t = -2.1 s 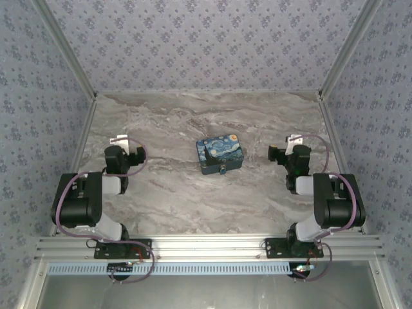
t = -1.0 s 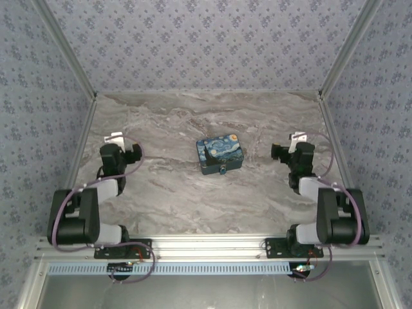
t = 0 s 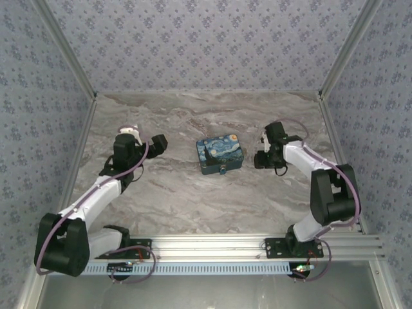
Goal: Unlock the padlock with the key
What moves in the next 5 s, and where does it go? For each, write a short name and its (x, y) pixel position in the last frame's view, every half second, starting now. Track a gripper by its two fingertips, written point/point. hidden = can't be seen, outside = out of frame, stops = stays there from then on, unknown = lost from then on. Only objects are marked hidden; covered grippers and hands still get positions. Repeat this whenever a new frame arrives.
robot's left gripper: (145, 143)/(163, 137) (146, 143)/(164, 137) (146, 143)/(164, 137) (152, 142)/(171, 138) (200, 138)/(214, 152) (231, 136)/(240, 152) (237, 137)/(241, 143) (237, 143)/(237, 143) (232, 157)/(232, 157) stops
robot's right gripper: (259, 165)/(269, 165) (255, 164)/(262, 164) (257, 165)/(259, 164) (260, 160)/(260, 160) (249, 141)/(249, 141) (240, 137)/(241, 137) (239, 141)/(239, 141) (243, 141)/(245, 144) (247, 145)/(251, 147) (239, 155)/(242, 157) (232, 158)/(235, 160)

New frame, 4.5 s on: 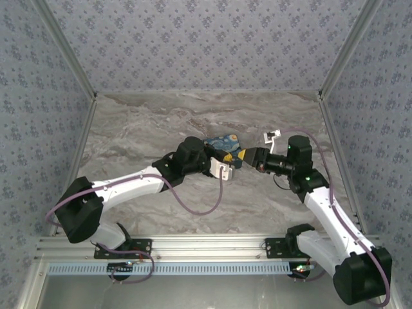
robot's left gripper: (230, 157)/(230, 157) (230, 157)/(230, 157) (230, 156)/(230, 156) (219, 136)/(223, 153) (197, 116)/(209, 123) (222, 120)/(227, 123) (228, 124)/(232, 126) (230, 124)/(232, 125) (231, 126)/(231, 126) (228, 128)/(228, 128) (228, 128)/(228, 128)
robot's right gripper: (239, 155)/(242, 157) (232, 158)/(235, 160) (232, 159)/(232, 159) (238, 156)/(238, 156) (238, 146)/(238, 146) (231, 139)/(231, 139) (230, 134)/(230, 134) (229, 132)/(230, 132) (229, 134)/(231, 133) (234, 135)/(238, 133) (226, 136)/(228, 134)

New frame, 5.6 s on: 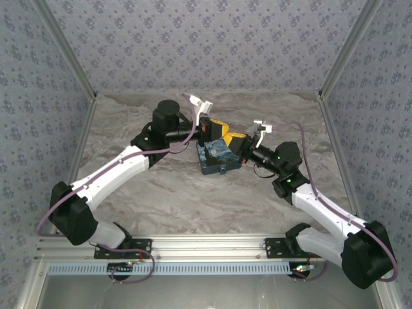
Starry Night tin box: (220, 154) (220, 154) (220, 154) (220, 154) (220, 154) (214, 153) (207, 151) stops
small blue padlock: (223, 171) (223, 171) (223, 171) (223, 171) (223, 171) (214, 169) (202, 167) (202, 167) hidden hidden hidden
robot's left gripper: (228, 127)/(228, 127) (205, 118)/(217, 123) (189, 158)/(205, 154) (193, 164)/(207, 159) (189, 164)/(204, 159) (176, 155)/(189, 150) (169, 153)/(184, 151) (182, 164)/(197, 168) (191, 171)/(204, 175) (197, 167)/(208, 171) (200, 164)/(210, 168)
robot's right gripper: (225, 136)/(225, 136) (233, 140)/(234, 139) (240, 148)/(240, 148) (240, 148)/(241, 148) (241, 149)/(241, 149) (241, 149)/(241, 149) (233, 155)/(233, 155) (217, 148)/(217, 148) (218, 150)/(218, 150) stops

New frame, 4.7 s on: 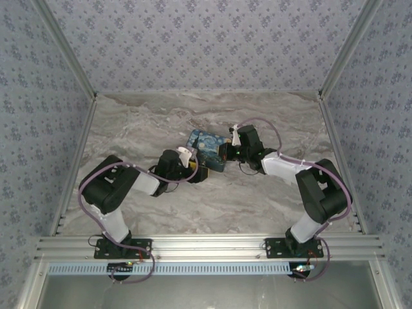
Starry Night tin box: (208, 151) (209, 150) (210, 149) (212, 148) (212, 147) (213, 148) (215, 149) stops
robot's left gripper: (198, 166)/(209, 170) (202, 165)/(210, 169) (205, 166)/(211, 167) (206, 164)/(211, 164) (207, 163)/(211, 163) (207, 163)/(210, 163) (212, 163)/(214, 162) (214, 163)/(216, 162) stops
robot's right gripper: (219, 151)/(219, 151) (219, 151)/(219, 151) (219, 151)/(219, 151) (219, 151)/(220, 151) (220, 152)/(220, 152) (229, 154)/(229, 154) (225, 175)/(225, 175) (224, 174)/(224, 174) (225, 171)/(225, 171) (225, 167)/(225, 167) (224, 166)/(224, 166)

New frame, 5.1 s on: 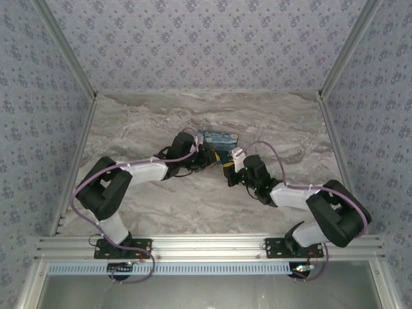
robot's left gripper: (216, 161)/(218, 160) (216, 161)/(218, 159) (217, 160)/(219, 158) (217, 160)/(219, 158) (218, 160)/(220, 158) (218, 159)/(219, 158) (217, 159)/(219, 158) (212, 164)/(219, 159) (208, 166)/(214, 160) (212, 167)/(217, 162) (213, 168)/(218, 163)

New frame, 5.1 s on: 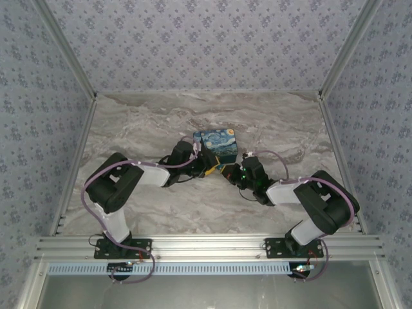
robot's right gripper: (223, 170)/(223, 170) (222, 170)/(222, 170) (222, 170)/(222, 170) (222, 168)/(222, 169) (221, 168)/(221, 168) (222, 167)/(222, 167) (224, 166)/(228, 170) (231, 163)/(242, 162) (222, 176)/(235, 160) (223, 181)/(229, 169) (221, 174)/(224, 166)

